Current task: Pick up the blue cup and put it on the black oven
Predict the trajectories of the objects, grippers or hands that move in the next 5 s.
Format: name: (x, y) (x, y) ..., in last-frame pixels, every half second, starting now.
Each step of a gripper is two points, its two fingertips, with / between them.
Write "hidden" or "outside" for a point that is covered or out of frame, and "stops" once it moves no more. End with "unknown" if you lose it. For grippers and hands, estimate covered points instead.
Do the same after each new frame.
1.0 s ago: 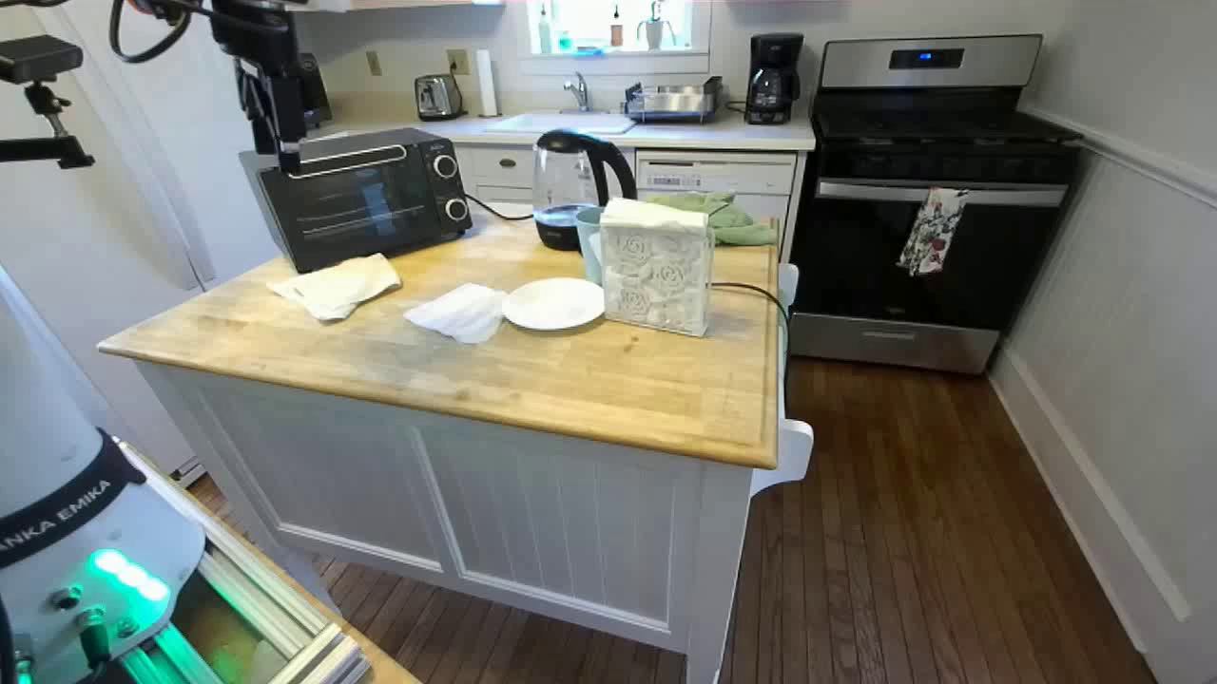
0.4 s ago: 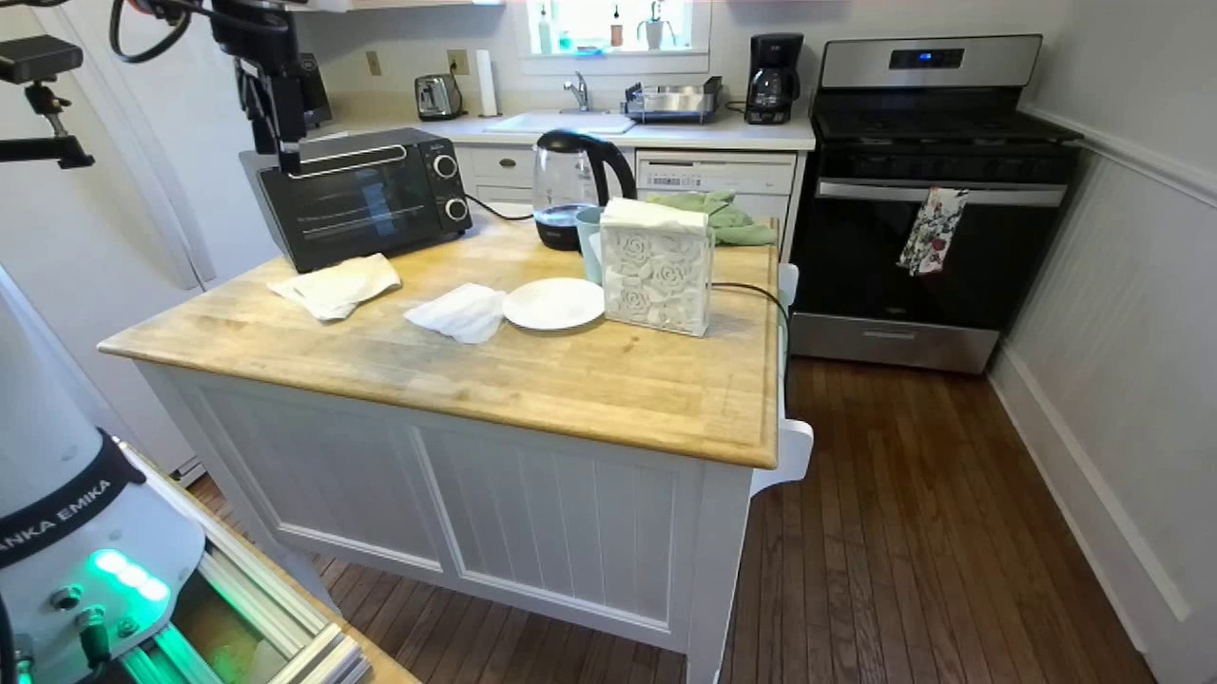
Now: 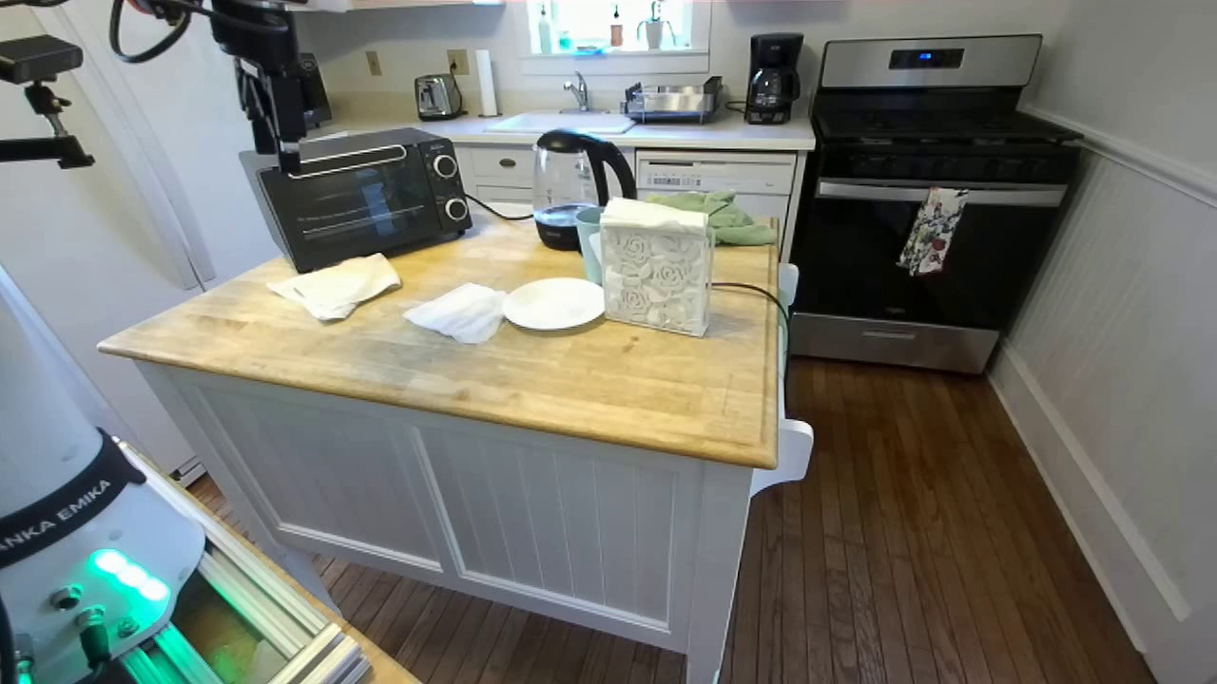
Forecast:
light blue cup: (603, 247) (603, 247) (603, 247) (603, 247) (603, 247) (603, 247) (603, 247) (603, 247) (603, 247) (601, 241) (546, 182)
gripper: (294, 172)/(272, 154) (377, 144)/(347, 139) (481, 137)/(443, 134) (525, 149)/(483, 149) (525, 151)/(483, 151) (549, 176)/(507, 177) (589, 193)/(546, 198) (598, 208)/(562, 212) (595, 217)/(577, 219) (585, 219)/(583, 219) (556, 170)/(555, 170)

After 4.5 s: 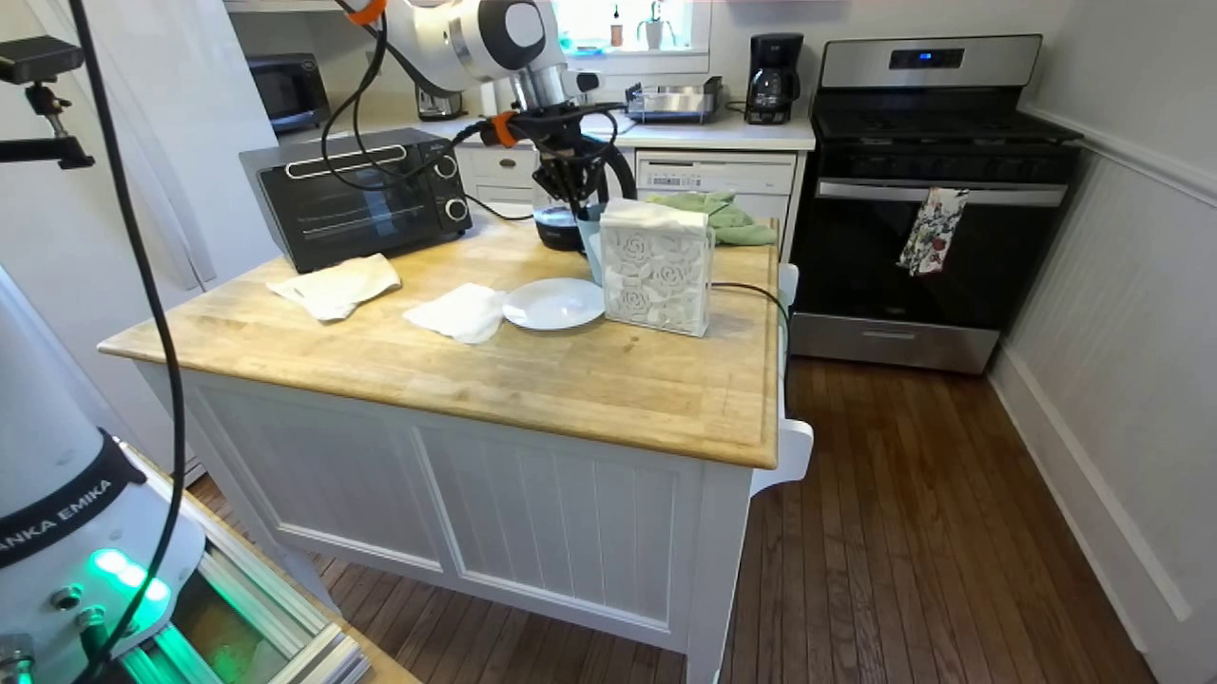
light blue cup: (605, 245) (549, 186) (494, 127) (448, 115) (429, 113) (399, 100) (382, 90) (381, 97) stops
gripper: (585, 220)/(583, 220) (561, 175)/(559, 175) (468, 99)/(466, 100) (406, 80)/(403, 81) (407, 84)/(404, 85) (361, 73)/(359, 74) (363, 61)/(362, 61) (367, 78)/(366, 79) (366, 78)/(365, 80) (365, 53)/(360, 64) outside/(329, 12)

